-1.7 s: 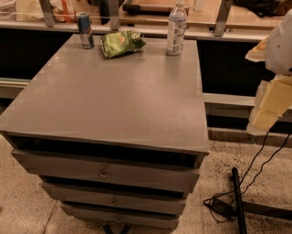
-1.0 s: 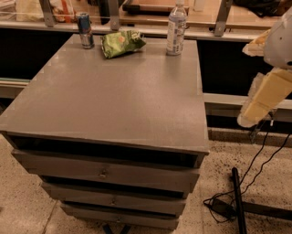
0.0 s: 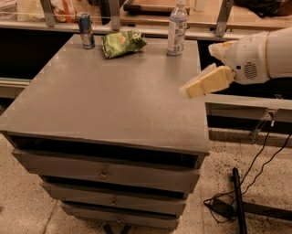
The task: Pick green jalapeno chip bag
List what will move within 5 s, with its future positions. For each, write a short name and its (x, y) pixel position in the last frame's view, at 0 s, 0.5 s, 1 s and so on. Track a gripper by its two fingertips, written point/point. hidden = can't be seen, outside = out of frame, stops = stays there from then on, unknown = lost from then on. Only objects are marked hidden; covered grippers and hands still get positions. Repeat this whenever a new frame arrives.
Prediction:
robot gripper with yellow fingers: (182, 93)/(210, 48) (173, 93)/(206, 51) (164, 93)/(202, 54) (155, 92)/(196, 56) (146, 86)/(187, 54) (137, 81)/(178, 52) (128, 76)/(167, 48) (119, 70)/(156, 44) (117, 65)/(155, 41) (118, 59)/(155, 39) (119, 53)/(156, 37)

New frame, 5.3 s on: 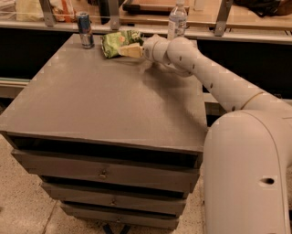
green jalapeno chip bag: (122, 44) (120, 43) (116, 40) (118, 40) stops
robot gripper with yellow fingers: (119, 51)/(155, 36) (120, 48)/(151, 35) (124, 44)/(141, 36) (130, 43)/(138, 39) (134, 42)/(139, 40) (133, 43)/(138, 40) (130, 42)/(137, 38) (118, 45)/(143, 35) (111, 46)/(147, 33) (109, 47)/(145, 34) (108, 50)/(143, 36)

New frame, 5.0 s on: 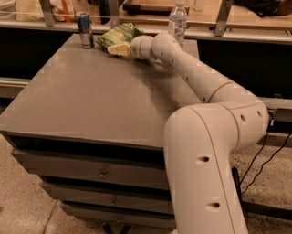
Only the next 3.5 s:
green jalapeno chip bag: (120, 39) (118, 39) (116, 38) (120, 38) (127, 38) (128, 44) (128, 49) (125, 51)
robot gripper with yellow fingers: (108, 50)/(143, 36) (107, 52)/(140, 38) (109, 51)/(133, 39) (117, 48)/(129, 42) (127, 47)/(136, 42) (129, 50)/(138, 45) (132, 53)/(139, 48) (129, 55)/(137, 49)

